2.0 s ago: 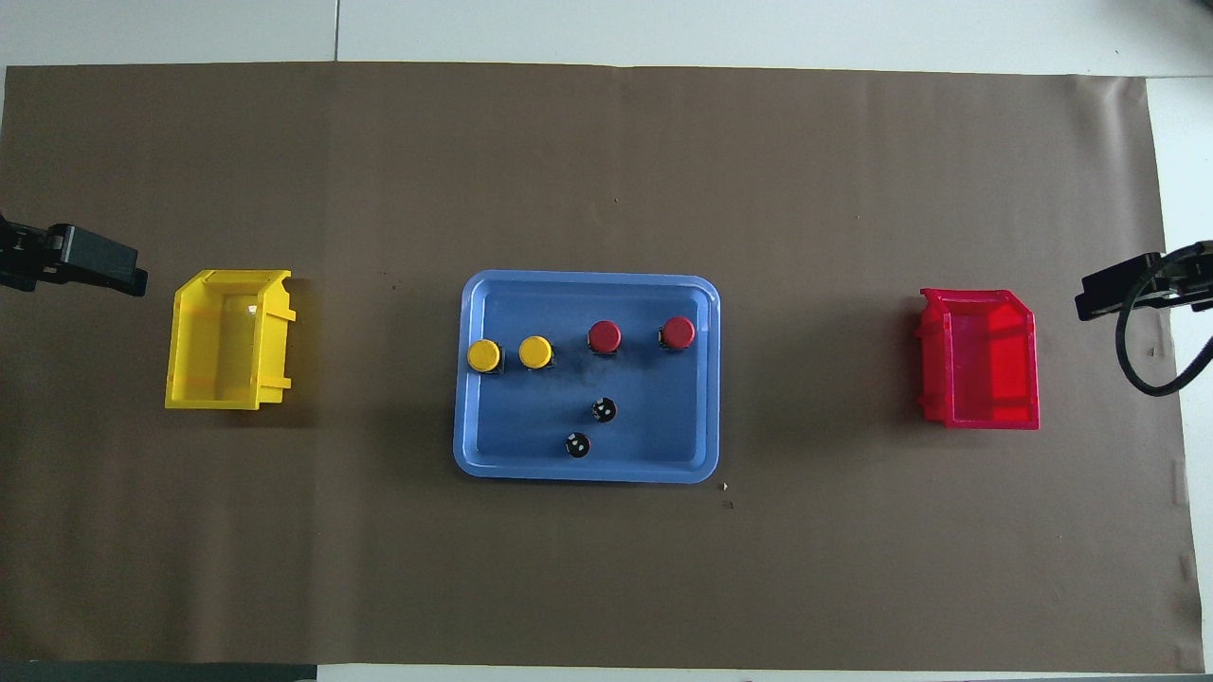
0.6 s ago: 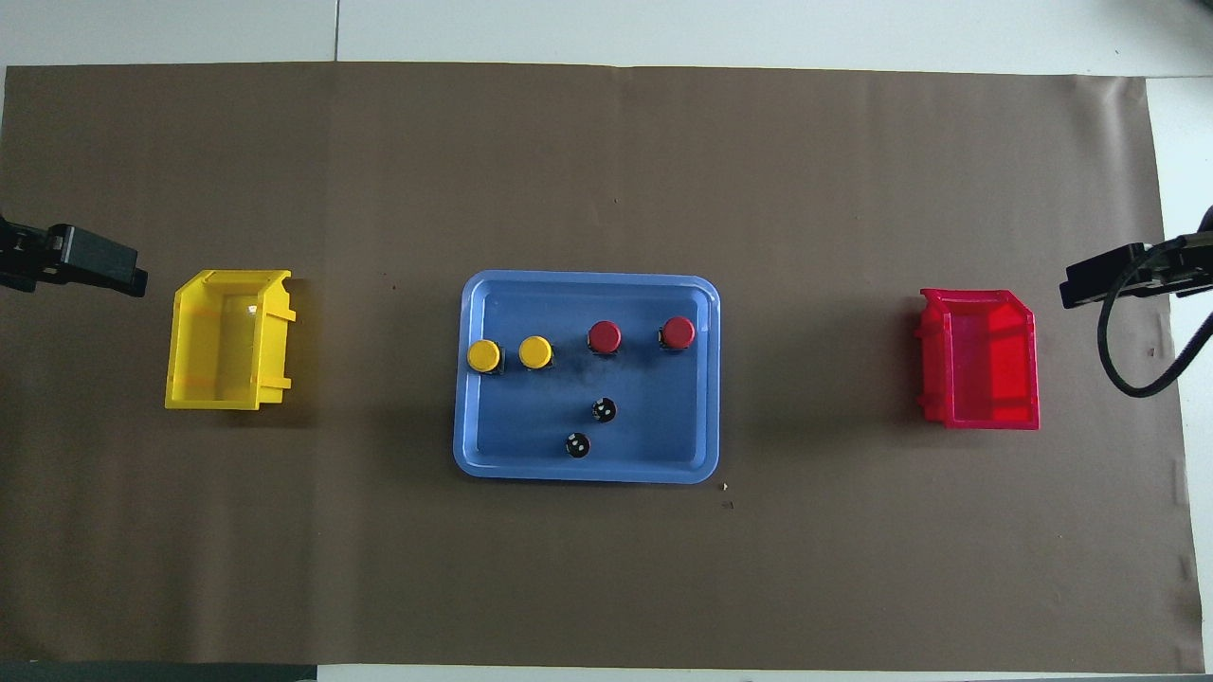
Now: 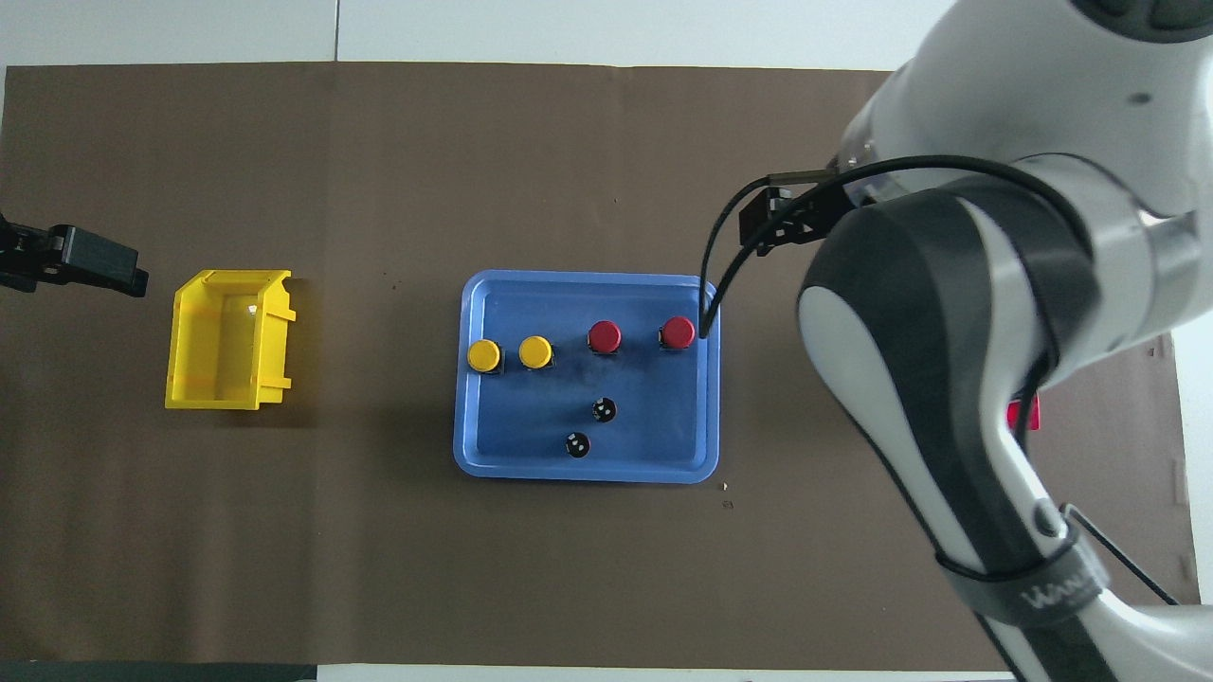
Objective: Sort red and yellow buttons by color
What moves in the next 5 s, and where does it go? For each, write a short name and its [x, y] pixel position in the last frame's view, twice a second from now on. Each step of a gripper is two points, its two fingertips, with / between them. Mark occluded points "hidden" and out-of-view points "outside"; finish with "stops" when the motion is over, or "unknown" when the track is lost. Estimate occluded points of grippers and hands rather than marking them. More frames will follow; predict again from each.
red button: [677, 333] hidden hidden hidden hidden hidden [1002, 354] [985, 374] stops
robot's left gripper: [134, 283]/[30, 279] [134, 283]/[30, 279] [134, 283]/[30, 279] [134, 283]/[30, 279] [134, 283]/[30, 279] [254, 278]/[163, 287] [445, 321]/[384, 337] [492, 335]/[443, 349] [500, 344]/[452, 358] [496, 347]/[459, 357] [487, 334]/[456, 343]
robot's right gripper: [875, 240]/[777, 244] [689, 287]/[613, 285] [698, 309]/[636, 307] [702, 327]/[648, 327] [696, 335]/[666, 335] [885, 282]/[849, 288] [1043, 342]/[1012, 351] [1013, 367]/[984, 377] [1001, 372]/[973, 383] [1032, 359]/[974, 384] [965, 271]/[883, 295]

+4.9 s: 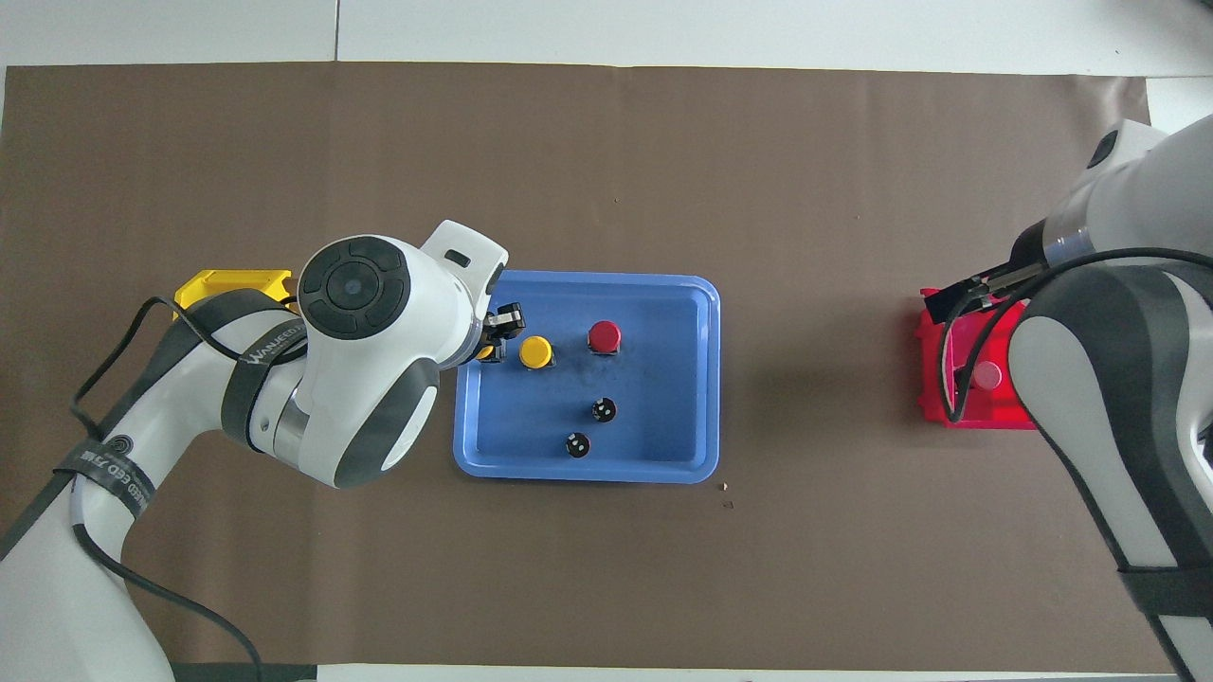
red button: [605, 337] [605, 337] hidden hidden hidden hidden hidden [988, 329] [978, 333] stops
yellow button: [485, 349] [379, 342] [220, 328] [208, 345] [216, 355] [223, 364] [225, 368] [225, 368] [225, 368] hidden hidden
robot's left gripper: [492, 335]/[462, 344] [378, 320]/[343, 326] [209, 315]/[172, 320] [207, 332]/[172, 337] [219, 346]/[187, 351] [233, 359]/[200, 364] [230, 344]/[183, 350] [159, 293]/[65, 297] [178, 274]/[73, 278] [505, 310]/[426, 323] [552, 320]/[481, 332]
robot's right gripper: [1018, 283]/[936, 310] [707, 306]/[625, 309] [633, 326]/[564, 326] [633, 326]/[575, 327] [622, 332]/[592, 333] [778, 284]/[743, 289] [1007, 298]/[975, 309] [1018, 312]/[988, 323] [998, 319]/[969, 329] [1001, 320]/[960, 334] [1070, 284]/[992, 308]

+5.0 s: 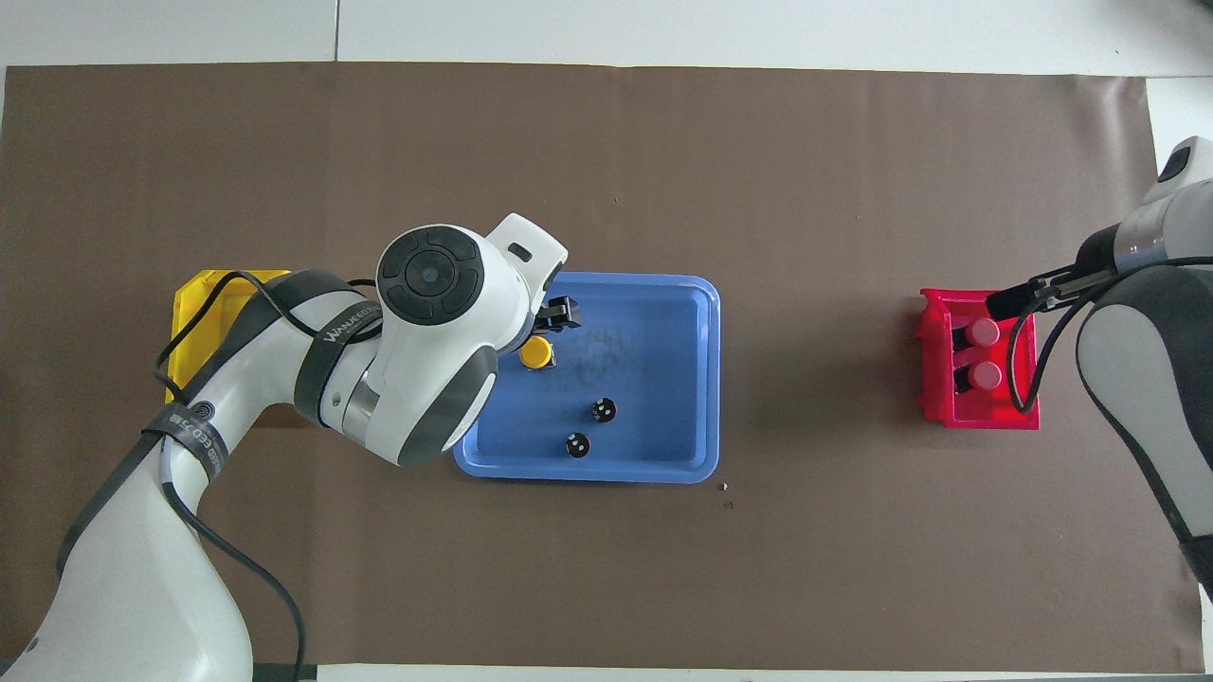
yellow button: [536, 352] [536, 352] hidden [502, 331] [330, 295] [231, 282] [219, 296] [225, 308] stops
robot's left gripper: [553, 321]/[483, 333] [563, 342]/[497, 352] [552, 347]/[514, 354] [512, 322]/[481, 330] [323, 272]/[289, 276] [224, 272]/[190, 272] [215, 289]/[182, 289] [235, 309]/[204, 309] [238, 303]/[186, 303] [177, 266]/[91, 264] [115, 273]/[12, 268]
robot's right gripper: [1075, 282]/[995, 306] [1208, 283]/[1102, 295] outside/[1121, 292] outside/[1115, 292] [1211, 283]/[1106, 292] [1197, 280]/[1091, 292] [1186, 278]/[1080, 292] stops

